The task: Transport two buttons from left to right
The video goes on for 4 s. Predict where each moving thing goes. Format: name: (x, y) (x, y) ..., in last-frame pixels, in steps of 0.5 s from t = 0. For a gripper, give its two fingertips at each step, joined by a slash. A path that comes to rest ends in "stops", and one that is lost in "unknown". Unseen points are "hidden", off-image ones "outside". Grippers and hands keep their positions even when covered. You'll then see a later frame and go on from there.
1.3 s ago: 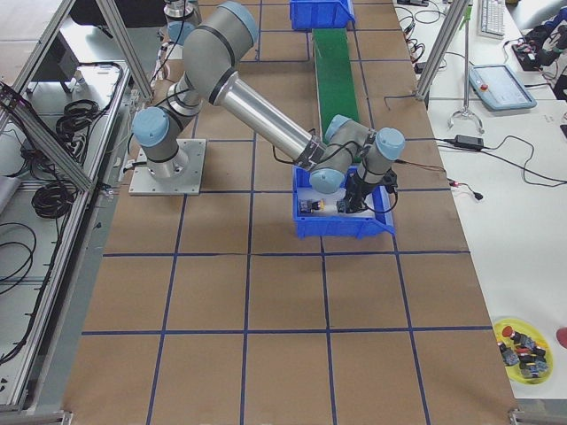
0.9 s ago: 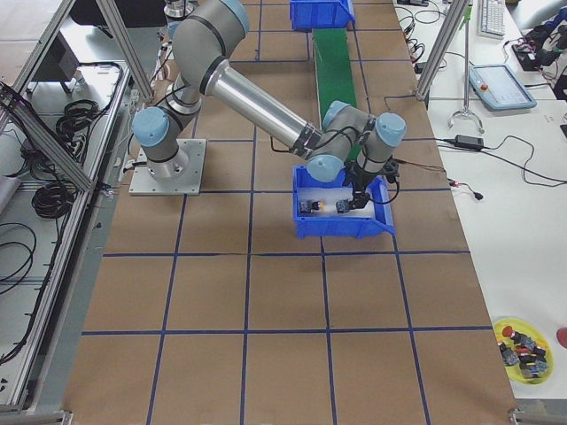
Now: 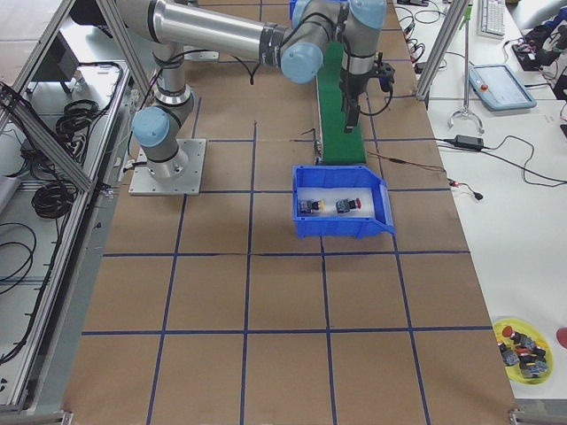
robot's right gripper: (344, 109)/(347, 129) (322, 60)/(322, 76) (312, 50)/(312, 65) (302, 55)/(302, 71) (302, 53)/(304, 70) (298, 53)/(300, 70) (298, 55)/(299, 72) stops

